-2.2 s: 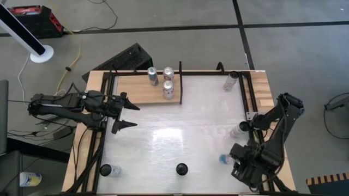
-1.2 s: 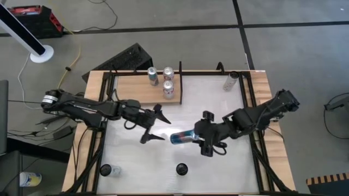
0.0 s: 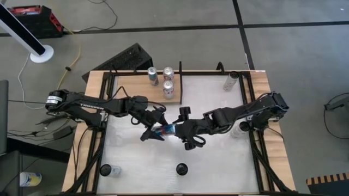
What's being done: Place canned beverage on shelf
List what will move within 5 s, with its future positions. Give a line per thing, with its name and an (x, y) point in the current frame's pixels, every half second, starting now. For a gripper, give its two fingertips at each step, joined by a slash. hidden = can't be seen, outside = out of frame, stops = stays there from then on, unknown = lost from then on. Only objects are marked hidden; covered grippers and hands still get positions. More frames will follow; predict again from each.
slim blue beverage can: (165, 131) (166, 132) (168, 126) (164, 116) (162, 111) (161, 117) (160, 117) (159, 115) (160, 116) stops
robot's left gripper: (170, 129)/(164, 140) (168, 132)/(164, 139) (170, 123)/(167, 131) (165, 108)/(164, 116) (165, 111)/(164, 120) (164, 116)/(163, 125) (164, 116)/(162, 125) (163, 114)/(162, 123) (164, 114)/(163, 123) (164, 111)/(162, 127) (159, 106)/(159, 121)
robot's right gripper: (174, 134)/(173, 123) (175, 136)/(174, 123) (201, 131)/(202, 117) (197, 135)/(198, 122) (182, 133)/(184, 121) (165, 133)/(168, 120) (156, 131)/(158, 118) (155, 127)/(157, 114) (155, 126)/(157, 116) (158, 129)/(160, 120) (158, 128)/(160, 120)

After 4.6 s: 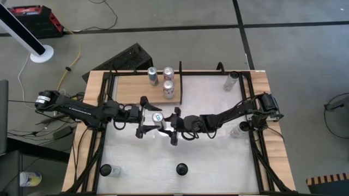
slim blue beverage can: (159, 120) (160, 118) (160, 117) (160, 117) (160, 117) (156, 109) (152, 94) (153, 90) stops
robot's left gripper: (162, 110)/(160, 126) (160, 106)/(159, 120) (160, 105)/(160, 119) (162, 105)/(162, 119) (162, 109)/(162, 117) (158, 102)/(160, 110) (153, 84)/(156, 90) (155, 82)/(158, 88) stops
robot's right gripper: (159, 129)/(160, 120) (158, 127)/(160, 118) (160, 126)/(162, 117) (160, 125)/(162, 117) (160, 125)/(162, 117) (166, 127)/(170, 114) (184, 123)/(188, 111) stops

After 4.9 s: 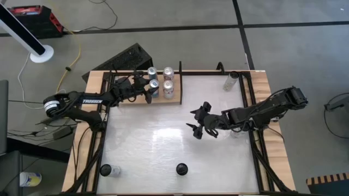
robot's left gripper: (155, 81)/(159, 87) (155, 82)/(158, 88) (153, 81)/(157, 87) (153, 80)/(157, 87) (154, 81)/(158, 87) (154, 82)/(158, 88) (154, 81)/(158, 89) (148, 72)/(154, 81) (144, 92)/(144, 104) (142, 122)/(137, 135) (136, 137)/(129, 150)
robot's right gripper: (186, 124)/(190, 113) (186, 124)/(190, 113) (186, 124)/(190, 113) (186, 125)/(190, 113) (186, 125)/(190, 114) (186, 125)/(190, 114) (186, 125)/(190, 114) (186, 125)/(190, 114) (185, 131)/(189, 119) (186, 179)/(183, 162) outside/(183, 180)

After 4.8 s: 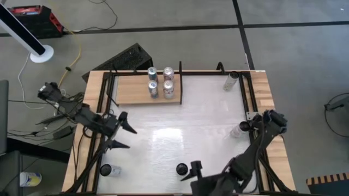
white bottle with black cap: (182, 169) (182, 169) (182, 169) (182, 169) (182, 169) (182, 169) (182, 169) (182, 169) (178, 166) (172, 157) (169, 151)
robot's left gripper: (137, 134)/(130, 147) (138, 140)/(132, 154) (140, 142)/(135, 155) (140, 142)/(135, 155) (154, 163)/(145, 177) (167, 163)/(158, 177) (168, 160)/(160, 174) (168, 161)/(160, 174) (168, 160)/(160, 174) (169, 157)/(162, 171) (171, 150)/(166, 163)
robot's right gripper: outside/(181, 181) (183, 190)/(182, 173) (181, 177)/(182, 161) (183, 173)/(184, 158) (190, 181)/(193, 165) (195, 191)/(198, 178) (195, 189)/(196, 182) (189, 183)/(189, 183) (181, 176)/(181, 176) (175, 162)/(175, 162) (175, 170)/(175, 170)

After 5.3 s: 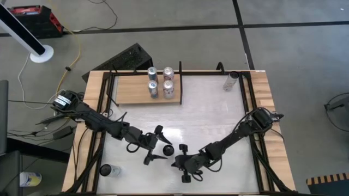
white bottle with black cap: (169, 151) (168, 149) (167, 146) (160, 132) (143, 104) (141, 93) (139, 82) (138, 74) stops
robot's left gripper: (173, 145)/(168, 158) (172, 141)/(168, 154) (171, 143)/(168, 153) (163, 126)/(162, 136) (141, 93)/(144, 102) (135, 72)/(139, 80) (137, 64)/(140, 70) (138, 64)/(141, 69) (137, 64)/(142, 71) (136, 62)/(142, 70) (140, 62)/(143, 72)
robot's right gripper: (172, 166)/(171, 166) (170, 161)/(170, 161) (169, 159)/(169, 159) (173, 160)/(173, 160) (173, 160)/(173, 160) (172, 158)/(172, 158) (172, 155)/(172, 154) stops

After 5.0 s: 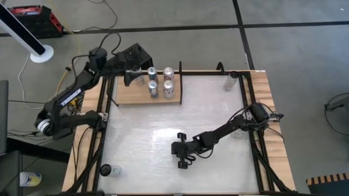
white bottle with black cap: (231, 81) (231, 81) hidden (231, 81) (231, 81) (230, 82) (205, 100) (182, 112) (161, 121) (155, 114) (151, 110)
robot's left gripper: (140, 62)/(143, 72) (146, 85)/(146, 99) (147, 88)/(146, 102) (147, 89)/(146, 103) (146, 90)/(146, 104) (146, 90)/(146, 104) (148, 103)/(144, 117) (155, 116)/(151, 130) (160, 119)/(160, 134) (154, 106)/(160, 120) (152, 103)/(158, 113)
robot's right gripper: (172, 154)/(172, 153) (190, 127)/(190, 127) (221, 80)/(222, 80) (230, 73)/(241, 71) (228, 77)/(241, 76) (227, 79)/(235, 78) (206, 95)/(212, 90) (181, 125)/(184, 115) (159, 129)/(163, 118) (155, 114)/(161, 105) (151, 112)/(157, 104)

